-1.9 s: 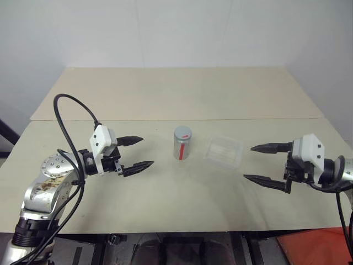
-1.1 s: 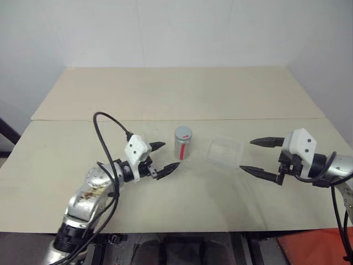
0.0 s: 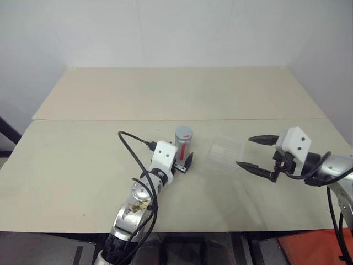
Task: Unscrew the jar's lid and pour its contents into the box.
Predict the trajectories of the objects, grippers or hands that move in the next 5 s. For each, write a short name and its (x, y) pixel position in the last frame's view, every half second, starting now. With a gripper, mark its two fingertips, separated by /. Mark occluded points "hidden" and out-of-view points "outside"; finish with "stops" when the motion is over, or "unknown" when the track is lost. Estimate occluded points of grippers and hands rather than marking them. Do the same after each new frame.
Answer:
silver jar with red stripe: (183, 145) (184, 145) (184, 143) (184, 143) (171, 143) (166, 146) (166, 152) stops
gray lid with red mark: (183, 134) (185, 134) (184, 132) (185, 132) (169, 131) (164, 134) (166, 140) stops
left gripper: (172, 142)/(193, 152) (174, 140)/(193, 149) (176, 135)/(194, 144) (178, 135)/(195, 142) (169, 131)/(180, 145) (166, 133)/(173, 151) (168, 139)/(173, 158) (166, 140)/(170, 161) (149, 145)/(154, 169) (156, 144)/(170, 165) (158, 144)/(175, 160)
right gripper: (248, 139)/(236, 162) (249, 140)/(237, 162) (251, 140)/(237, 162) (251, 138)/(237, 161) (250, 138)/(235, 161) (247, 138)/(233, 162) (243, 142)/(231, 167) (241, 147)/(232, 173) stops

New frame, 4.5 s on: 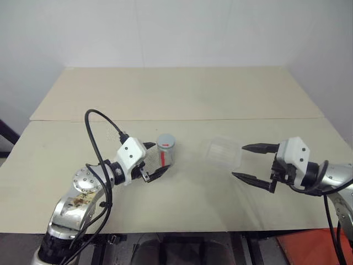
silver jar with red stripe: (167, 153) (167, 153) (167, 153) (167, 153) (168, 153) (170, 152) (166, 148) (181, 139) (194, 140) (196, 140) (195, 149)
gray lid with red mark: (167, 141) (167, 141) (167, 141) (167, 141) (168, 141) (170, 141) (166, 135) (180, 124) (194, 126) (196, 126) (197, 136)
left gripper: (156, 144)/(170, 165) (158, 144)/(175, 160) (160, 143)/(180, 155) (160, 143)/(182, 153) (161, 143)/(182, 151) (164, 141)/(181, 148) (161, 136)/(176, 142) (183, 127)/(190, 138) (197, 126)/(201, 141) (198, 126)/(202, 142) (198, 134)/(202, 154)
right gripper: (242, 148)/(232, 173) (242, 148)/(232, 173) (242, 149)/(232, 174) (243, 148)/(233, 174) (246, 146)/(236, 172) (246, 146)/(236, 173) (244, 142)/(232, 168) (213, 114)/(202, 140) (197, 110)/(183, 131) (190, 114)/(179, 130) (185, 126)/(183, 146)

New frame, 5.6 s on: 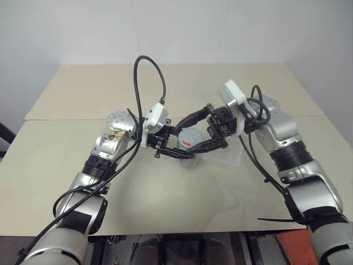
silver jar with red stripe: (189, 150) (179, 140) (185, 136) (182, 135) (176, 136) (173, 138) (175, 137) (174, 137) (172, 140) (178, 137) (179, 137)
gray lid with red mark: (191, 138) (179, 127) (185, 121) (182, 120) (176, 121) (173, 124) (175, 123) (173, 123) (171, 126) (178, 123) (179, 123)
left gripper: (191, 135)/(196, 157) (183, 128)/(186, 142) (189, 122)/(192, 137) (185, 122)/(188, 137) (179, 122)/(183, 137) (177, 125)/(181, 140) (178, 124)/(183, 140) (176, 124)/(181, 140) (174, 127)/(179, 142) (181, 124)/(186, 139) (183, 124)/(188, 140)
right gripper: (175, 129)/(185, 152) (200, 104)/(191, 130) (183, 105)/(168, 126) (186, 108)/(172, 128) (197, 106)/(185, 128) (194, 103)/(185, 126) (168, 106)/(159, 130) (174, 109)/(167, 132) (199, 98)/(189, 118) (188, 103)/(179, 128) (173, 103)/(163, 126)

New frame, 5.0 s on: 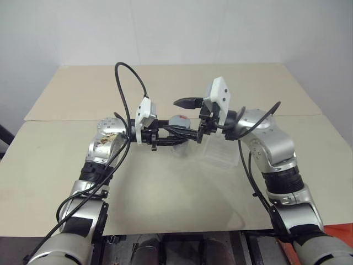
right gripper: (173, 103)/(163, 126) (174, 104)/(164, 128) (184, 103)/(173, 125) (194, 100)/(183, 122) (194, 100)/(183, 123) (177, 107)/(168, 131) (181, 108)/(172, 131) (183, 108)/(173, 132) (177, 110)/(169, 135) (176, 112)/(169, 133) (175, 114)/(169, 131)

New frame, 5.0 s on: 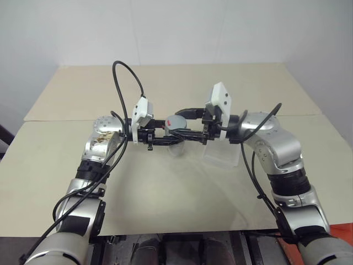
silver jar with red stripe: (175, 138) (179, 146) (179, 136) (181, 127) (195, 106) (238, 94) (240, 116) (214, 105) (195, 100) (208, 87) (240, 119)
gray lid with red mark: (176, 124) (199, 85) (258, 128) (258, 154) (259, 158) (264, 159) (264, 159) (263, 159) (259, 157) (264, 159) (264, 159)
left gripper: (179, 124)/(184, 140) (183, 134)/(186, 149) (183, 125)/(188, 139) (185, 116)/(190, 131) (198, 98)/(206, 110) (245, 94)/(252, 97) (246, 118)/(252, 124) (218, 106)/(224, 98) (190, 93)/(202, 101) (208, 89)/(219, 81) (244, 120)/(251, 127)
right gripper: (175, 114)/(169, 131) (200, 75)/(190, 93) (263, 120)/(248, 130) (265, 144)/(249, 150) (267, 136)/(248, 147) (261, 138)/(247, 150) (266, 135)/(251, 147) (264, 136)/(249, 149) (261, 139)/(247, 152) (264, 139)/(248, 152) (271, 134)/(254, 146)

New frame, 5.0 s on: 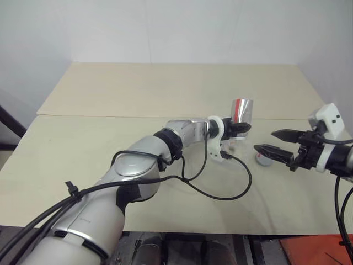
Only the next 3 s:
silver jar with red stripe: (240, 119) (236, 109) (190, 115) (173, 128) (176, 135) stops
small brown pellet: (232, 149) (230, 156) (228, 155) stops
left gripper: (244, 120)/(251, 127) (239, 110)/(247, 114) (187, 110)/(196, 107) (171, 116)/(182, 124) (173, 125)/(185, 133) (171, 124)/(187, 141) (147, 125)/(162, 144)
right gripper: (271, 134)/(254, 146) (272, 131)/(254, 145) (264, 131)/(249, 146) (261, 131)/(246, 146) (259, 132)/(244, 147) (258, 132)/(243, 148) (262, 142)/(248, 158)

